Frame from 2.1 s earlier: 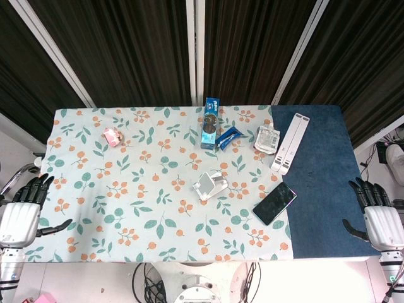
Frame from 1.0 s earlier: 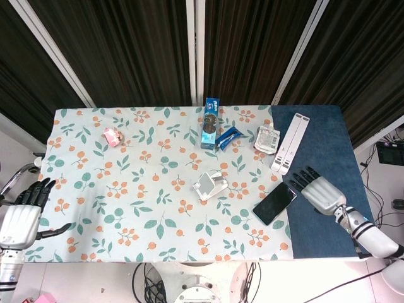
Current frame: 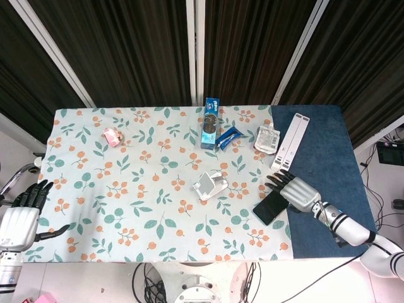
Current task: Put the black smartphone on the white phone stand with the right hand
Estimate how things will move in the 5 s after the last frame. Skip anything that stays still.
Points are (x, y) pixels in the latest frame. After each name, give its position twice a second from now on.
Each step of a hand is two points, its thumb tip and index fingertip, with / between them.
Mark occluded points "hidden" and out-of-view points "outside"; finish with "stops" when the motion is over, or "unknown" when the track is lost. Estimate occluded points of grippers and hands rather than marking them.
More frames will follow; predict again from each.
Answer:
black smartphone: (275, 203) (275, 203) (274, 203) (269, 202) (266, 193) (256, 179) (234, 164) (219, 165) (213, 169) (209, 172) (211, 173)
left robot hand: (69, 225)/(54, 182) (70, 226)/(55, 183) (71, 226)/(56, 183) (72, 226)/(56, 183) (70, 227)/(55, 184) (70, 227)/(54, 184) (69, 230)/(53, 186) (68, 231)/(52, 187) (66, 233)/(49, 189) (65, 234)/(49, 191) (63, 235)/(47, 192)
right robot hand: (288, 208)/(265, 184) (288, 208)/(270, 189) (287, 207)/(269, 188) (285, 205)/(268, 185) (283, 196)/(266, 177) (271, 182)/(253, 161) (241, 168)/(222, 148) (227, 173)/(203, 155) (225, 174)/(197, 154) (222, 176)/(195, 153) (225, 177)/(199, 156)

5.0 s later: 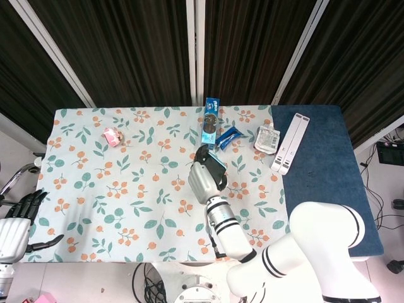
left robot hand: (63, 235)/(47, 192) (61, 235)/(44, 193) (60, 236)/(43, 193) (59, 236)/(42, 194) (58, 237)/(40, 194) (57, 237)/(39, 194) (56, 236)/(37, 194) (56, 237)/(39, 195) (57, 237)/(39, 196) (57, 237)/(39, 196) (64, 235)/(48, 193)
right robot hand: (225, 177)/(199, 156) (223, 178)/(198, 157) (223, 179)/(198, 159) (224, 182)/(199, 162) (223, 183)/(199, 163) (223, 182)/(199, 163) (223, 181)/(199, 161) (225, 182)/(198, 161) (228, 183)/(193, 162) (228, 182)/(188, 161) (262, 173)/(232, 142)

